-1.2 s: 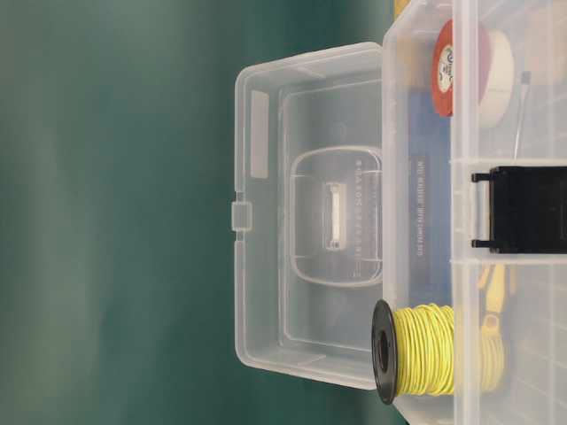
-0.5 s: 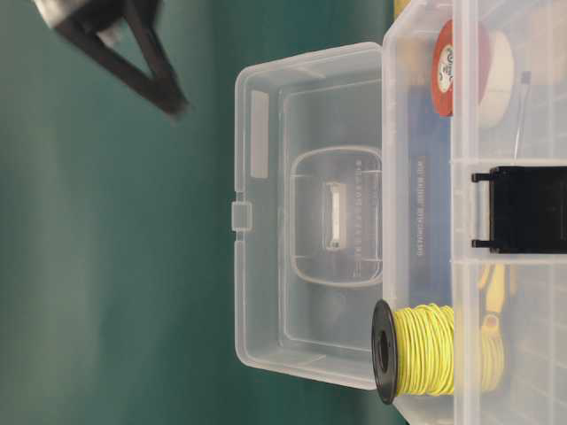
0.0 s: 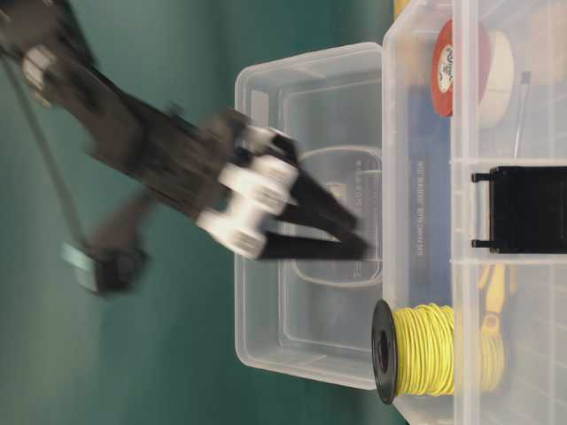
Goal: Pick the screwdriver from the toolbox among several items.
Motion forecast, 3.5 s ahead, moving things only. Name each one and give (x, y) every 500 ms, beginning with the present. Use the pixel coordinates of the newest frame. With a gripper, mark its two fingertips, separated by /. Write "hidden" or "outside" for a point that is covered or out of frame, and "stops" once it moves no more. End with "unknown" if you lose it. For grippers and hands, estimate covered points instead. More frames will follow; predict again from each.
yellow and black screwdriver: (509, 204) (449, 195) (389, 187) hidden hidden hidden hidden hidden
black and white robot gripper: (369, 253)/(358, 226) (369, 245)/(363, 221) (369, 236)/(369, 217) outside outside outside (392, 185)/(397, 172) outside

